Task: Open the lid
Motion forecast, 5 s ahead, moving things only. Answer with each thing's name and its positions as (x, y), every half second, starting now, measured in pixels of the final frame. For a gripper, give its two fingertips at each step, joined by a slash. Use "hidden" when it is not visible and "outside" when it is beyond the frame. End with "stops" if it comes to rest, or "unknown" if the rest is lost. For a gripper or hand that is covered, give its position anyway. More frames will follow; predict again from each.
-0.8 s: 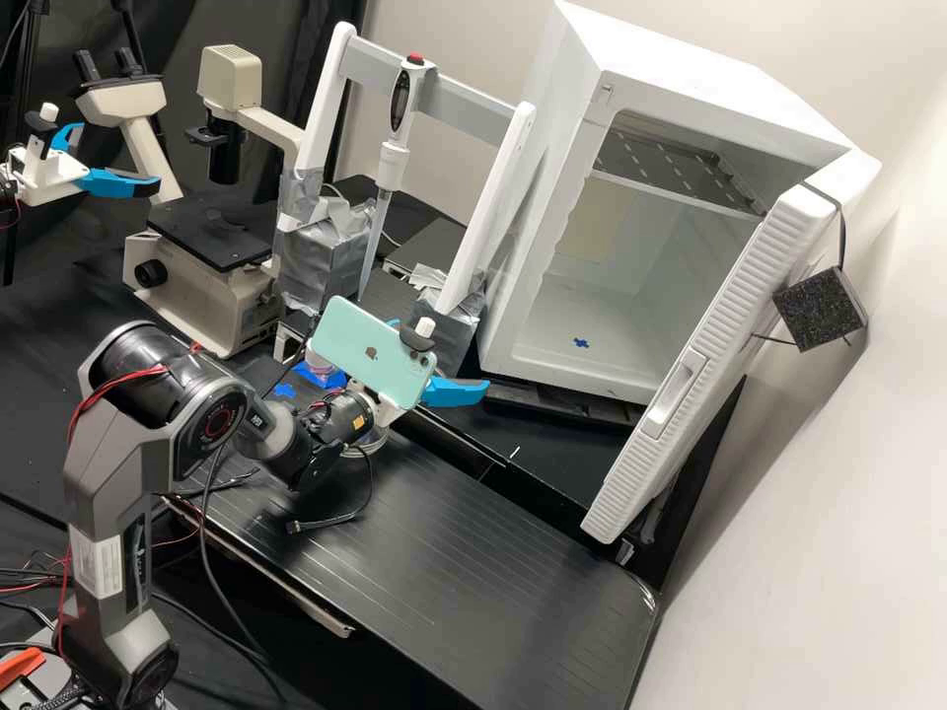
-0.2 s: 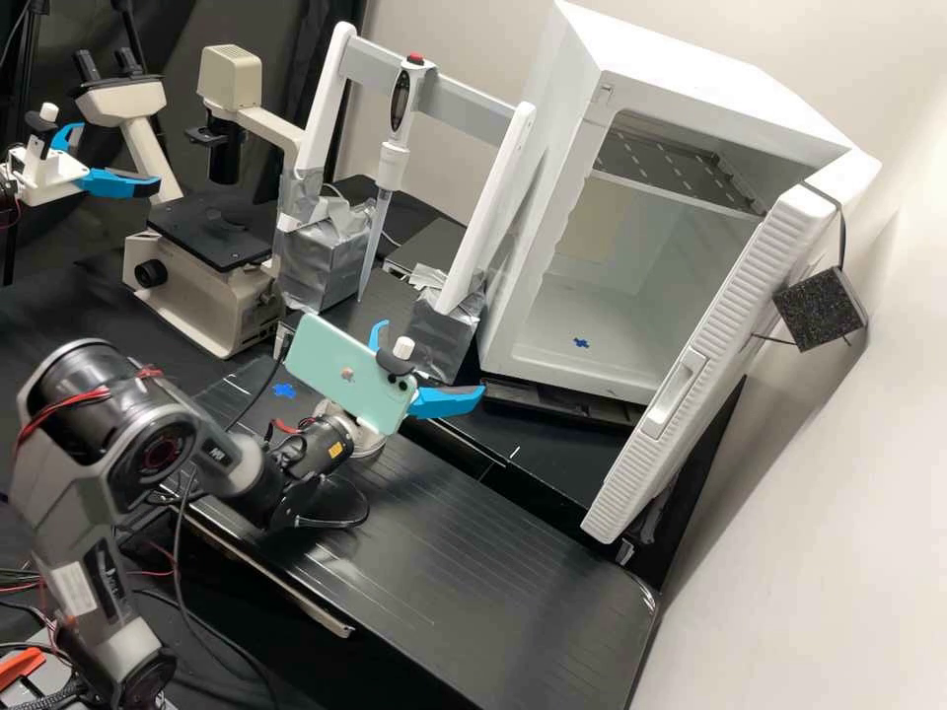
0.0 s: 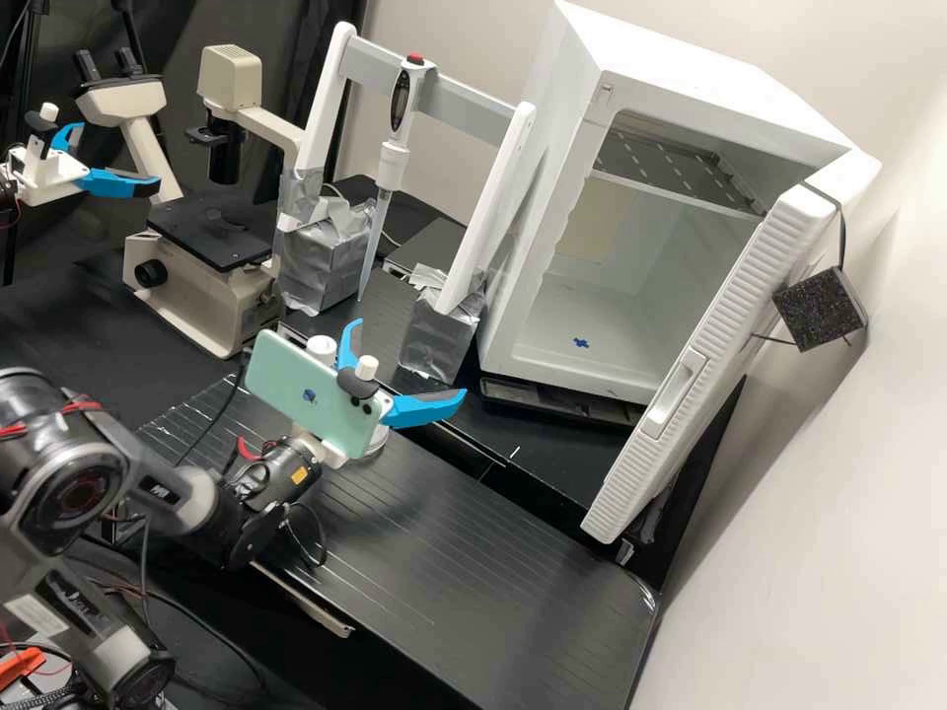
clear round petri dish lid: (352, 423) (352, 423) (352, 423) (352, 423) (352, 423) (354, 422) (355, 422) (370, 412) (419, 443) (448, 473) (450, 478)
robot's right gripper: (457, 390)/(383, 339) (418, 405)/(340, 362) (420, 437)/(343, 395) (414, 439)/(335, 397) (401, 429)/(345, 401) (402, 430)/(346, 401) (402, 428)/(346, 400) (411, 415)/(354, 383) (472, 473)/(426, 424) (503, 513)/(447, 447) (501, 517)/(440, 446)

